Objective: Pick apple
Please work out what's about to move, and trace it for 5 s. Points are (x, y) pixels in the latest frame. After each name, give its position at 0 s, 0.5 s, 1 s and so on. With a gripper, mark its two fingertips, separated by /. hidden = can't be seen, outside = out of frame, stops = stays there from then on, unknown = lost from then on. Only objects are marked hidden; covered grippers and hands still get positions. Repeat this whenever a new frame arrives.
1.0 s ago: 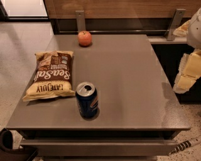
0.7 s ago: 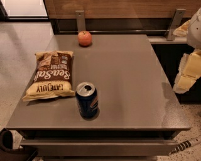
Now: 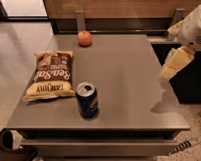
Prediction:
robot gripper: (161, 80)/(168, 30) (138, 60)/(154, 20) (114, 41)/(140, 10) (108, 37)/(136, 9) (102, 33)/(131, 7) (91, 35)/(117, 14) (80, 40)/(104, 21) (75, 45)/(97, 28) (74, 46)/(96, 32) (77, 43)/(88, 34) (77, 42)/(84, 35)

